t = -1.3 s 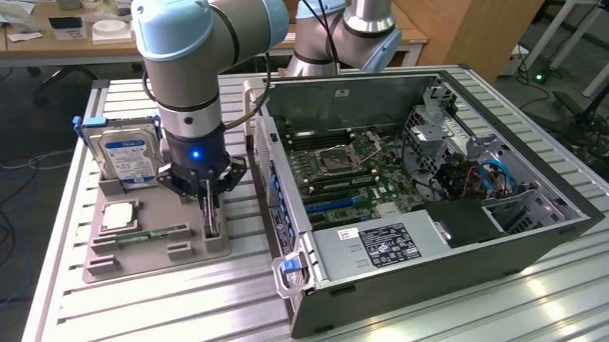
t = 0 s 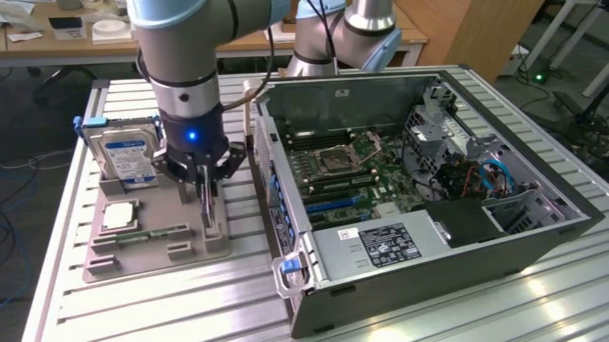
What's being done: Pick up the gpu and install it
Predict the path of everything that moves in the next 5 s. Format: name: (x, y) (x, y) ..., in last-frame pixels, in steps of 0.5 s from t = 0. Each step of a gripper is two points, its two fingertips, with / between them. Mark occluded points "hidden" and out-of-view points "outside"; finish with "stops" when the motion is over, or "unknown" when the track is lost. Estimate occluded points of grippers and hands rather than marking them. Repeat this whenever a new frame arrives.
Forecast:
graphics card: (206, 191) (204, 182) (202, 173) (200, 163) (198, 152) (196, 141) (194, 128) (192, 116) (191, 108) (191, 106) (200, 106)
gripper: (214, 193)/(202, 194) (212, 184)/(200, 186) (211, 175)/(198, 176) (209, 165)/(196, 166) (208, 154)/(194, 155) (206, 143)/(192, 144) (204, 130)/(189, 131) (202, 118)/(187, 119) (201, 112)/(186, 112) (201, 112)/(186, 112) (207, 111)/(192, 112)

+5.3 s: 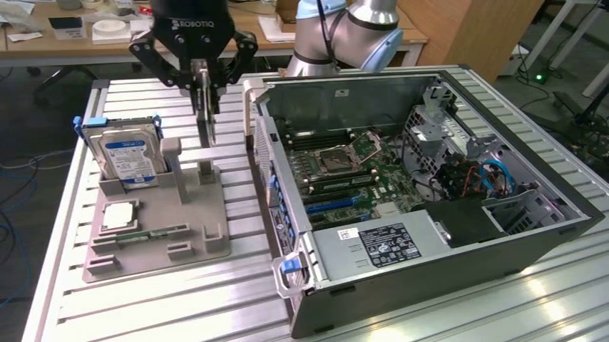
graphics card: (205, 105) (216, 105) (227, 104) (233, 104) (239, 104) (245, 104) (251, 103) (257, 103) (264, 103) (270, 103) (279, 102)
gripper: (215, 110)/(200, 111) (226, 110)/(211, 110) (235, 109)/(220, 109) (242, 108)/(228, 109) (247, 108)/(233, 109) (252, 108)/(238, 108) (256, 107)/(242, 108) (260, 107)/(246, 108) (266, 106)/(253, 107) (272, 106)/(259, 107) (281, 105)/(267, 106)

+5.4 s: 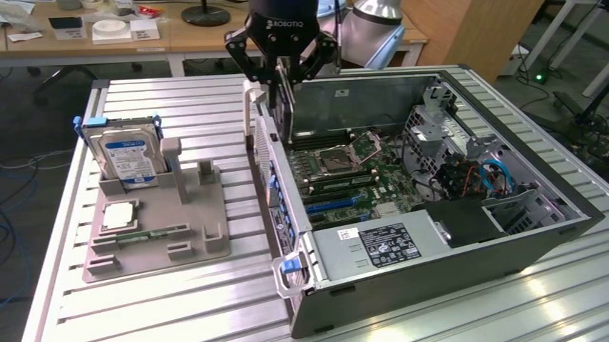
graphics card: (285, 102) (290, 102) (296, 101) (300, 101) (305, 101) (309, 100) (314, 100) (319, 100) (323, 100) (327, 100) (331, 99)
gripper: (286, 105)/(272, 105) (290, 104)/(277, 105) (295, 104)/(282, 105) (300, 104)/(287, 104) (304, 103)/(291, 104) (308, 103)/(295, 104) (312, 103)/(300, 103) (317, 102)/(304, 103) (321, 102)/(309, 103) (325, 102)/(312, 102) (328, 101)/(316, 102)

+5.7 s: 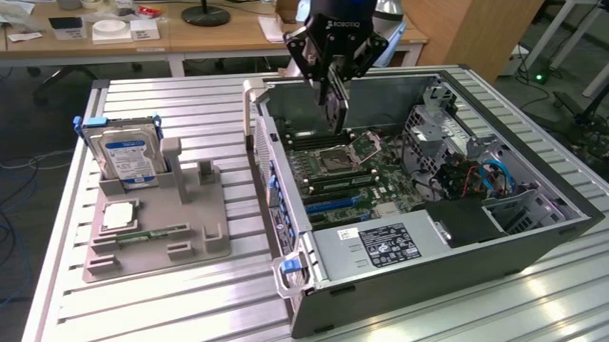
graphics card: (336, 99) (340, 99) (344, 98) (348, 98) (351, 98) (355, 98) (358, 98) (361, 98) stops
gripper: (333, 101)/(320, 102) (336, 101)/(323, 101) (340, 101)/(328, 101) (344, 100)/(332, 101) (350, 100)/(339, 100) (353, 99)/(341, 100) (355, 99)/(344, 100) stops

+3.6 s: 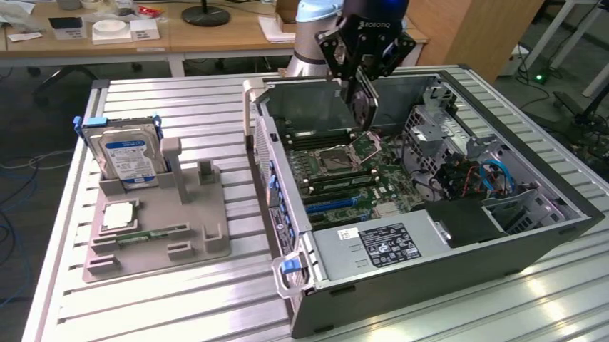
graphics card: (362, 98) (362, 98) (363, 97) (364, 97) (366, 97) (371, 97) (374, 97) (377, 97) (380, 97) stops
gripper: (358, 99)/(346, 100) (360, 99)/(348, 100) (360, 99)/(348, 100) (360, 99)/(348, 100) (360, 99)/(349, 100) (365, 99)/(354, 99) (368, 98)/(356, 99) (371, 98)/(359, 99) stops

